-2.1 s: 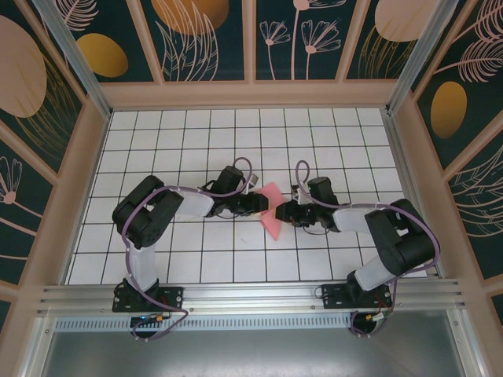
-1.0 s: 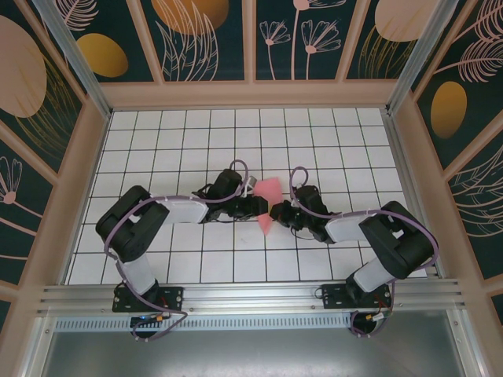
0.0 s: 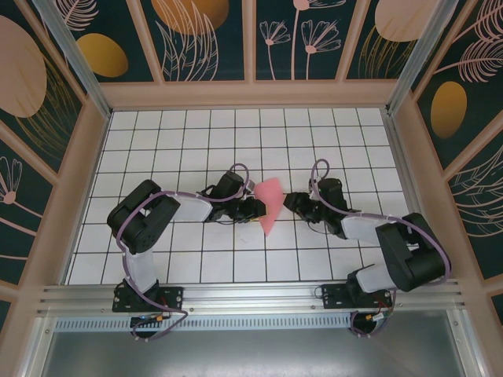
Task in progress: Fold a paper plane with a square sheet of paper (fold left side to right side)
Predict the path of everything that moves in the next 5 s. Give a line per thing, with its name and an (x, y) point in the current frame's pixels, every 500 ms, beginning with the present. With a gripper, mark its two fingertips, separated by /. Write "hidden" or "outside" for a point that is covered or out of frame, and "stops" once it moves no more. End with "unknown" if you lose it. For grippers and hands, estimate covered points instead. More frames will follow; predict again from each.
robot's right gripper: (284, 201)/(291, 206) (272, 207)/(278, 210) (268, 220)/(272, 222) (268, 224)/(270, 225) (267, 227)/(270, 228) (266, 229)/(269, 230) (288, 199)/(294, 202) (285, 207)/(289, 210) (273, 204)/(278, 207) (267, 204)/(274, 208) (267, 204)/(274, 208)

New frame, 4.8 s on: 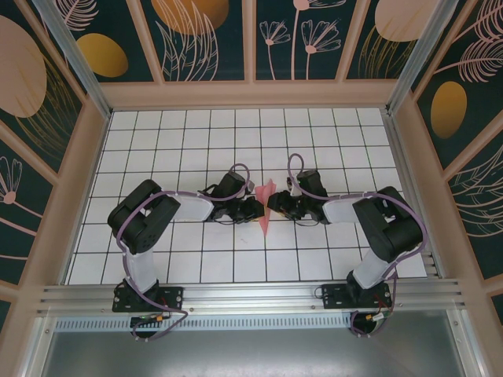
robot's left gripper: (261, 215)/(264, 214) (257, 208)/(261, 206) (254, 194)/(260, 191) (261, 194)/(264, 193) stops
robot's right gripper: (267, 204)/(274, 208) (267, 204)/(273, 208) (266, 204)/(273, 208) (266, 205)/(273, 209) (266, 205)/(273, 209) (266, 205)/(274, 209) (267, 201)/(271, 203) (260, 210)/(263, 212) (259, 211)/(263, 213) (259, 212)/(263, 214) (263, 213)/(268, 215)

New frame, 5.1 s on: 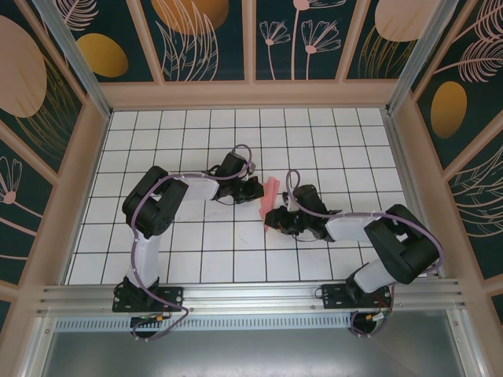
robot's right gripper: (264, 221)/(268, 223) (261, 218)/(266, 221) (257, 219)/(262, 221) (256, 220)/(261, 223) (268, 206)/(275, 209) (283, 175)/(285, 176) (276, 177)/(278, 178) (276, 178)/(278, 179) (276, 178)/(277, 179) (276, 177)/(277, 178) (276, 170)/(280, 172)

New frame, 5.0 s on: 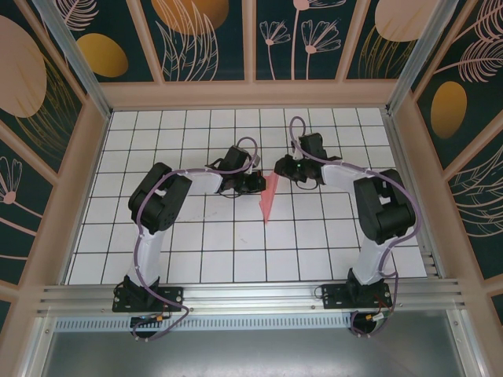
robot's left gripper: (265, 188)/(265, 187) (265, 187)/(265, 187) (265, 187)/(265, 187) (265, 187)/(265, 187) (264, 187)/(265, 187) (260, 186)/(264, 185) (259, 187)/(263, 187) (271, 207)/(275, 207) (271, 211)/(275, 211) stops
robot's right gripper: (276, 170)/(280, 172) (267, 179)/(269, 180) (271, 182)/(272, 183) (270, 181)/(272, 182) (271, 184)/(273, 184) (272, 184)/(273, 185) (272, 184)/(273, 185) (271, 184)/(273, 185) (272, 184)/(273, 184) (276, 190)/(277, 190) (270, 193)/(271, 193)

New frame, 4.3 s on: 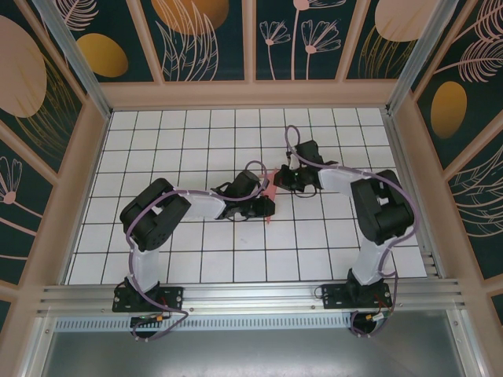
robot's right gripper: (274, 183)/(275, 183) (272, 192)/(272, 193) (269, 192)/(270, 193) (269, 191)/(270, 191) (269, 187)/(270, 187) (269, 182)/(270, 182) (274, 170)/(275, 171) (283, 161)/(285, 162) (273, 175)/(275, 175) (273, 180)/(275, 180) (273, 181)/(275, 181)

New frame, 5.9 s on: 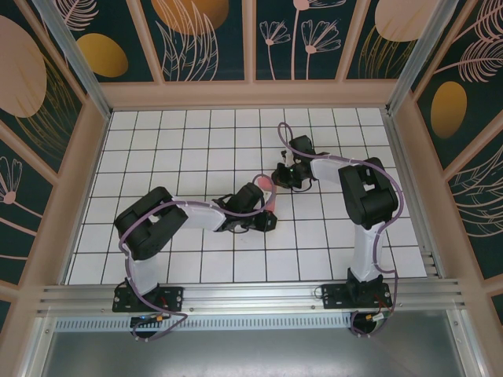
pink folded paper: (268, 194) (268, 194) (269, 194) (269, 193) (270, 193) (270, 192) (271, 192) (271, 195) (273, 202) stops
robot's left gripper: (273, 225)/(276, 225) (271, 238)/(273, 238) (280, 212)/(282, 213) (276, 220)/(279, 220) (273, 225)/(275, 226) (242, 188)/(246, 188) (223, 182)/(228, 182) (217, 180)/(223, 180) (216, 181)/(223, 180) stops
robot's right gripper: (273, 182)/(274, 183) (273, 181)/(275, 182) (273, 181)/(275, 182) (273, 181)/(275, 182) (273, 178)/(276, 178) (279, 152)/(290, 154) (272, 185)/(282, 186) (273, 189)/(273, 189) (281, 198)/(289, 200) (265, 206)/(281, 205) (268, 211)/(281, 210)

